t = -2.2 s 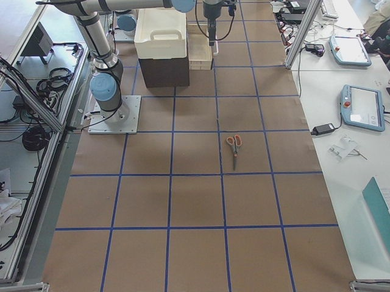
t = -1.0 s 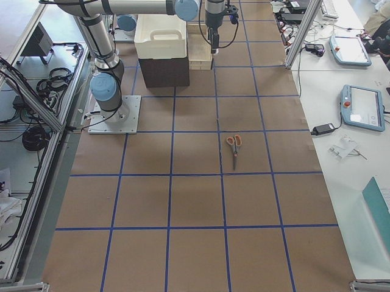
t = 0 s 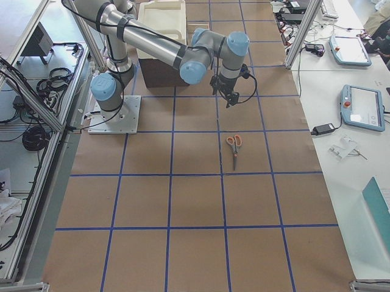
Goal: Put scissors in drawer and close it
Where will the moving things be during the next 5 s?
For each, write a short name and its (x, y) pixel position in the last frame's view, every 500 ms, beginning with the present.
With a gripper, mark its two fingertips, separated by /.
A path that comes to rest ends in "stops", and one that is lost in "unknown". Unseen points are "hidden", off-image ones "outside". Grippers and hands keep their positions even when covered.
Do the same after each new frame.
orange-handled scissors: (235, 149) (235, 149) (235, 149) (235, 149) (235, 149) (235, 149) (235, 149) (235, 149) (234, 146) (230, 116) (225, 85)
robot's right gripper: (217, 104)/(231, 116) (223, 134)/(240, 141) (227, 145)/(245, 147) (228, 148)/(245, 147) (228, 149)/(243, 148) (228, 150)/(242, 149) (228, 151)/(241, 151) (232, 153)/(238, 152) (233, 152)/(238, 152) (232, 138)/(238, 137) (225, 96)/(231, 95)

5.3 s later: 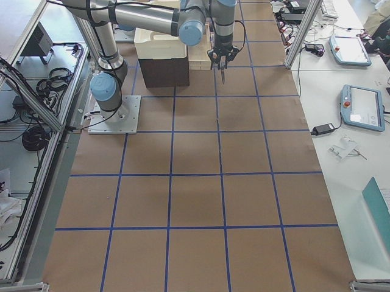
orange-handled scissors: (222, 66) (215, 49) (208, 33) (206, 35) (204, 38) (202, 44) stops
robot's left gripper: outside outside outside outside outside outside outside outside outside (218, 4)/(221, 11) (221, 21)/(225, 29)
robot's right gripper: (219, 69)/(226, 68) (211, 43)/(216, 42) (205, 37)/(211, 37) (202, 39)/(207, 39) (201, 42)/(206, 41) (199, 43)/(210, 42) (202, 36)/(218, 35) (208, 29)/(222, 32) (211, 29)/(220, 38) (208, 31)/(212, 42) (206, 38)/(208, 50)

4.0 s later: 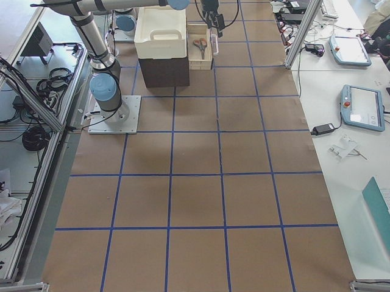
orange-handled scissors: (202, 47) (202, 47) (202, 47) (202, 47) (202, 47) (201, 47) (201, 47) (199, 47) (197, 47) (194, 47) (191, 47)
wooden drawer with white handle: (200, 47) (200, 47) (200, 47) (200, 47) (200, 47) (199, 47) (199, 47) (197, 47) (195, 47) (192, 47) (189, 47)
robot's left gripper: outside (218, 2)/(220, 9) (220, 20)/(224, 27) (221, 35)/(226, 43) (218, 42)/(223, 51) (216, 43)/(221, 51) (215, 42)/(219, 50) (212, 41)/(216, 50) (209, 40)/(213, 49) (206, 40)/(210, 49) (203, 39)/(207, 49)
robot's right gripper: (211, 29)/(220, 37) (208, 31)/(213, 42) (207, 37)/(209, 49) (207, 40)/(208, 52) (206, 40)/(206, 52) (208, 39)/(207, 51) stops

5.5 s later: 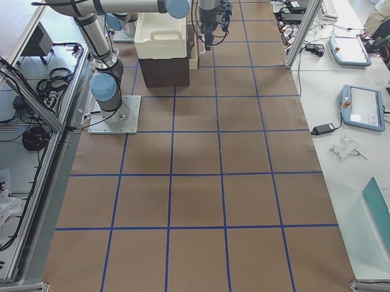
wooden drawer with white handle: (186, 47) (183, 47) (180, 47) stops
robot's left gripper: (199, 38)/(203, 49) (196, 38)/(199, 48) (193, 39)/(196, 50) (191, 38)/(194, 49) (190, 38)/(192, 49) (192, 37)/(195, 48) (210, 25)/(212, 34) (221, 3)/(221, 11) outside outside outside

